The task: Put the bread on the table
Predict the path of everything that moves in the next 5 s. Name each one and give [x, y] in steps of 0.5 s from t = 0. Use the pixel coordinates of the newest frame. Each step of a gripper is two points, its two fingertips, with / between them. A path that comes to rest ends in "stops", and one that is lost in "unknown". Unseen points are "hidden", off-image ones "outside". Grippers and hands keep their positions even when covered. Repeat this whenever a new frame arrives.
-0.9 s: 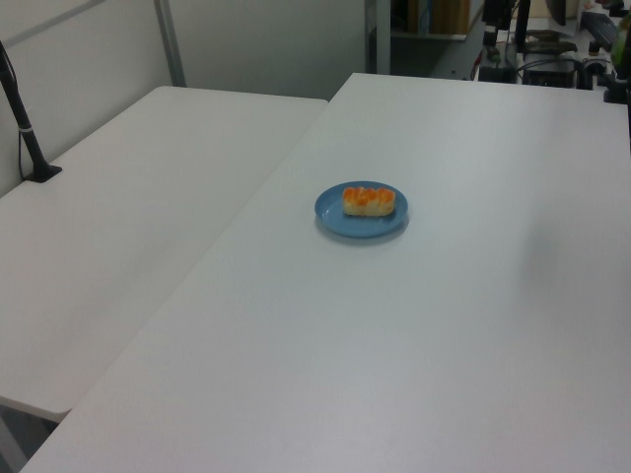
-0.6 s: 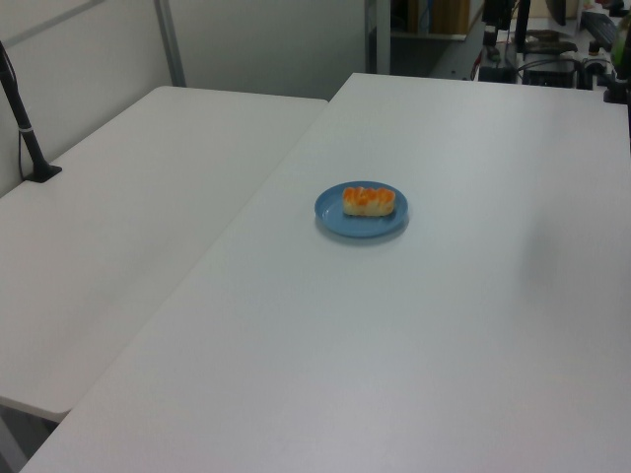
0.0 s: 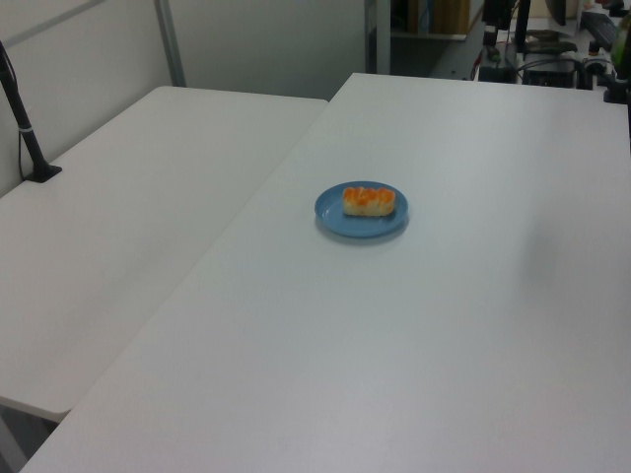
orange-topped bread: [369, 202] [369, 202] [369, 202] [369, 202] [369, 202] [367, 204] [361, 194] [387, 151] [406, 155] [414, 164] [414, 164]
gripper: [502, 29]/[490, 45] [500, 32]/[487, 47] [448, 66]/[433, 83] [395, 150]/[376, 168] [381, 178]/[360, 197] [378, 194]/[364, 210] [367, 198]/[364, 202] [390, 149]/[387, 152] [414, 151]/[411, 155] [422, 142]/[405, 163] [449, 88]/[428, 106]

